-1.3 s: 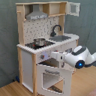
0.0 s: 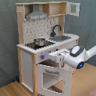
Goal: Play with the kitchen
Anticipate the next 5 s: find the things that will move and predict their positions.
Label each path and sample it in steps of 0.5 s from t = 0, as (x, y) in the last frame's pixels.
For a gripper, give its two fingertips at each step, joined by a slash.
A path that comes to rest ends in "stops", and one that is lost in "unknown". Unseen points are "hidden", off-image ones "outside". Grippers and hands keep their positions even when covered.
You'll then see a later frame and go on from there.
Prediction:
gripper: (49, 52)/(56, 50) (49, 53)/(56, 50) (49, 52)/(55, 50) (51, 54)/(56, 51) (53, 53)/(59, 51) (54, 54)/(59, 51) (53, 53)/(58, 51) (54, 52)/(56, 52) (55, 52)/(55, 52) stops

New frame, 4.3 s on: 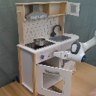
gripper: (55, 52)/(55, 52) (55, 52)/(55, 52) (55, 52)/(55, 52) (55, 52)/(55, 52) (55, 52)/(55, 52) (55, 52)/(55, 52) (55, 52)/(55, 52) (55, 51)/(56, 55) (54, 53)/(56, 58) (54, 52)/(57, 57) (55, 53)/(58, 56)

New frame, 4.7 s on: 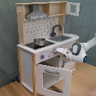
gripper: (55, 52)/(58, 56) (55, 53)/(58, 56) (55, 52)/(58, 54) (56, 47)/(58, 49) (58, 41)/(60, 43) (60, 36)/(62, 39) (62, 33)/(63, 36) (64, 30)/(65, 34) (66, 27)/(67, 32) (69, 24)/(69, 30) (72, 22)/(72, 28)

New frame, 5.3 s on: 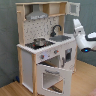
gripper: (74, 20)/(74, 27) (78, 18)/(78, 25) (82, 17)/(82, 24) (87, 15)/(87, 23) (93, 12)/(93, 21) outside outside outside outside outside outside

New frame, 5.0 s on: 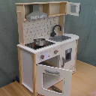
white toy microwave door: (73, 9) (73, 9) (73, 9) (73, 9) (73, 9) (73, 9) (73, 9) (73, 9) (73, 9) (72, 9) (70, 9)
gripper: outside outside outside outside outside outside (93, 9)/(93, 9) (88, 8)/(88, 8) (84, 8)/(84, 8) (79, 8)/(79, 8) (76, 10)/(76, 10)

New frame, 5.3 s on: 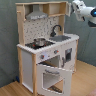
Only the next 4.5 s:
white toy microwave door: (69, 9) (66, 9) (66, 9) (65, 9) (64, 9) (64, 9) (63, 9) (62, 9) (60, 9) (59, 9)
gripper: (73, 10)/(73, 10) (70, 10)/(70, 10) (67, 9)/(67, 9) (64, 8)/(64, 8) (66, 7)/(66, 7) (68, 9)/(68, 9) (65, 10)/(65, 10) (62, 10)/(62, 10) (59, 9)/(59, 9) (57, 9)/(57, 9)

